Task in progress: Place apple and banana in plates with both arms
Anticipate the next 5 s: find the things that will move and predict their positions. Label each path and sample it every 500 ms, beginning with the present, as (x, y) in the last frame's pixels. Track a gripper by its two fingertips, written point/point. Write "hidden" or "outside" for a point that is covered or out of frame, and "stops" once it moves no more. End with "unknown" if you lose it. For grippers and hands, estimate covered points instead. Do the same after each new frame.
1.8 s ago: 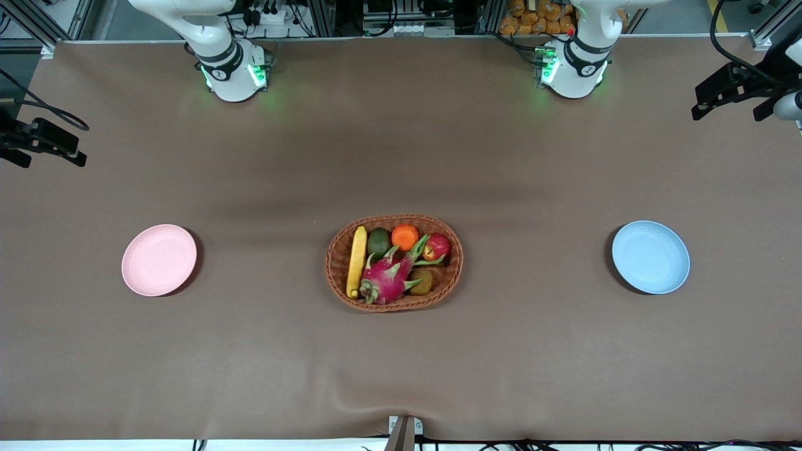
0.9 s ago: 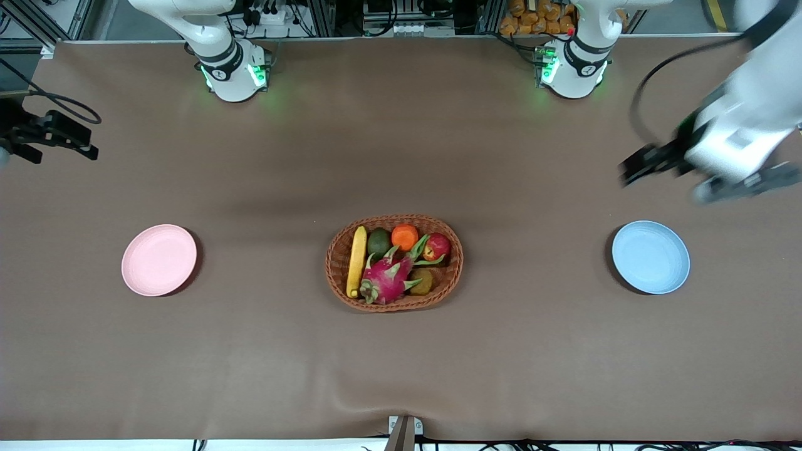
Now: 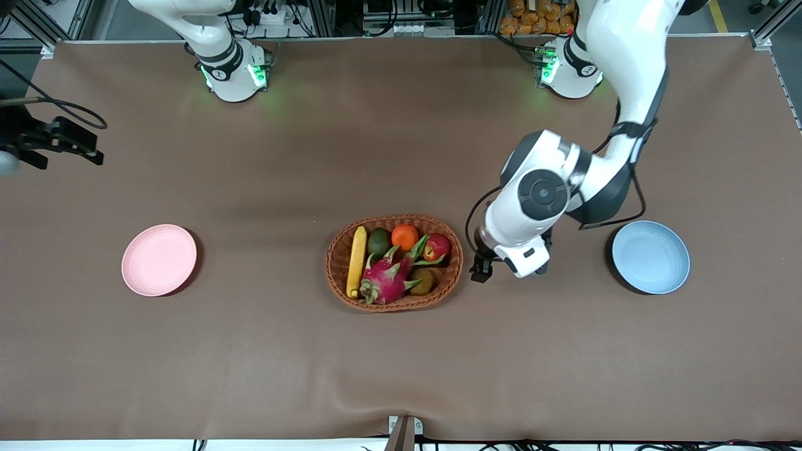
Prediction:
red apple: (436, 247) (436, 247) (436, 247) (436, 247) hidden hidden hidden hidden hidden (547, 250) (642, 251)
robot's left gripper: (475, 270)/(481, 233) (454, 266)/(452, 229) (437, 256)/(448, 226) (427, 249)/(440, 227) (424, 250)/(437, 230) (425, 247)/(435, 233) (426, 246)/(435, 234) (435, 250)/(443, 238) (450, 244)/(458, 231) (549, 247)/(560, 234) (655, 245)/(669, 237)
robot's right gripper: (50, 165)/(102, 160) (30, 157)/(81, 156) (9, 154)/(58, 157) (19, 159)/(66, 161) (33, 161)/(80, 162) (55, 164)/(101, 161) (69, 166)/(114, 158) (75, 168)/(121, 160) (76, 168)/(122, 160) (97, 179)/(142, 169) (145, 212)/(187, 200)

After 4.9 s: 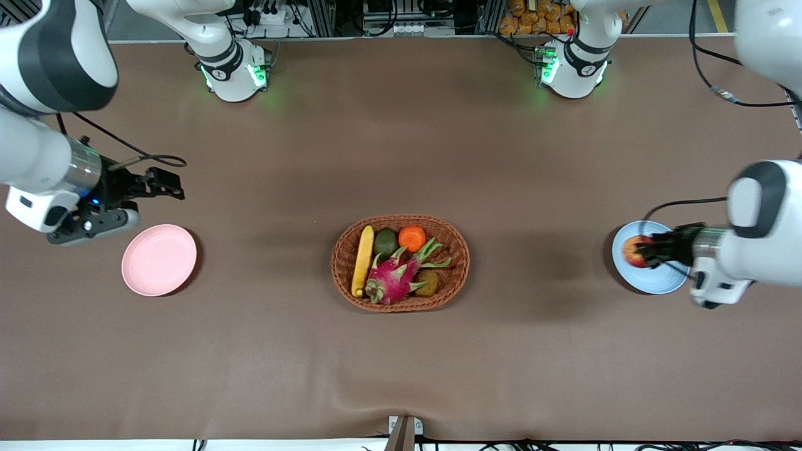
red apple: (639, 252) (651, 250) (658, 253) stops
robot's left gripper: (639, 247)/(653, 238) (661, 245)/(673, 239) (655, 248)/(670, 241) (693, 258)/(724, 244) (752, 199)/(799, 185) (738, 166)/(791, 154) (726, 152)/(779, 141) (724, 143)/(778, 133) (724, 134)/(778, 125) (717, 134)/(772, 125) (714, 135)/(768, 126)
robot's right gripper: (138, 208)/(181, 195) (163, 225)/(203, 214) (231, 255)/(270, 256) (296, 277)/(327, 295) (349, 275)/(373, 299) (345, 279)/(368, 303) (345, 279)/(368, 301) (347, 282)/(366, 299) (350, 286)/(362, 297) (351, 289)/(360, 296) (344, 294)/(354, 301)

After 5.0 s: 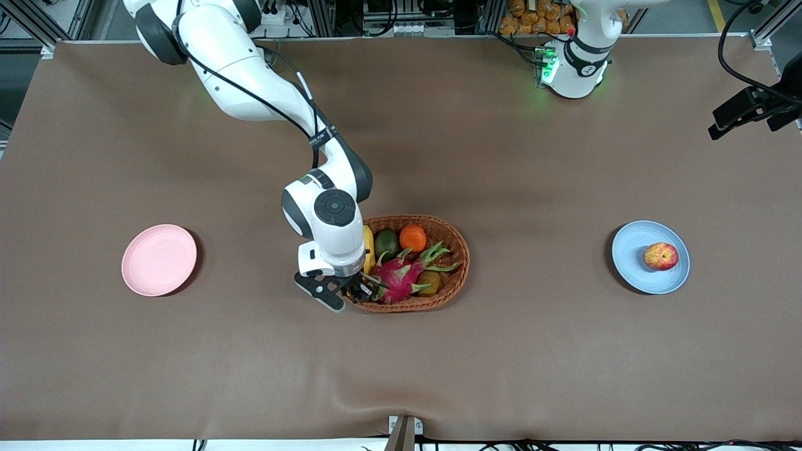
yellow banana: (365, 259) (367, 259) (370, 259) (370, 258) (369, 256) (367, 255) (338, 254) (280, 261) (168, 281) (131, 274) (153, 252)
robot's right gripper: (344, 294)/(354, 301) (351, 291)/(361, 297) (353, 291)/(360, 296) (355, 294)/(363, 297) (364, 285)/(372, 288) (358, 276)/(366, 278) (347, 272)/(356, 274) (261, 281)/(271, 282) (129, 298)/(139, 300) (92, 284)/(101, 284) (127, 263)/(135, 264)

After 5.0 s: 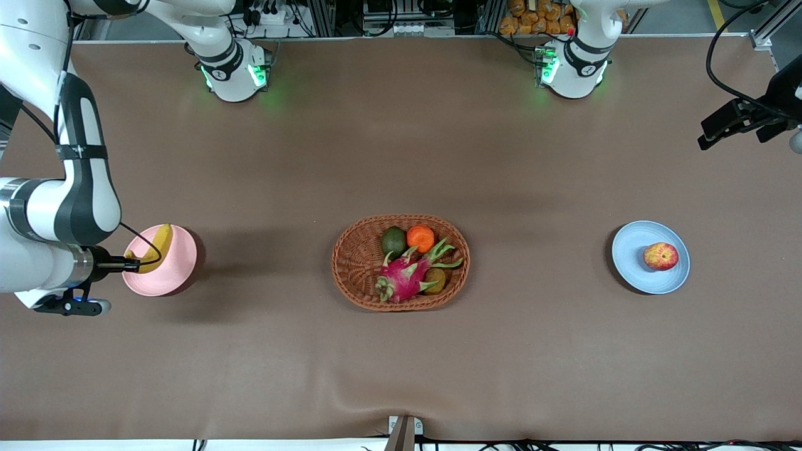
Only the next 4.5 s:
robot's right gripper: (127, 263)/(135, 264) (118, 261)/(137, 263) (97, 266)/(136, 270) (65, 263)/(111, 266) (30, 198)/(80, 201) (15, 167)/(66, 170) (19, 159)/(70, 162) (28, 155)/(78, 158) stops

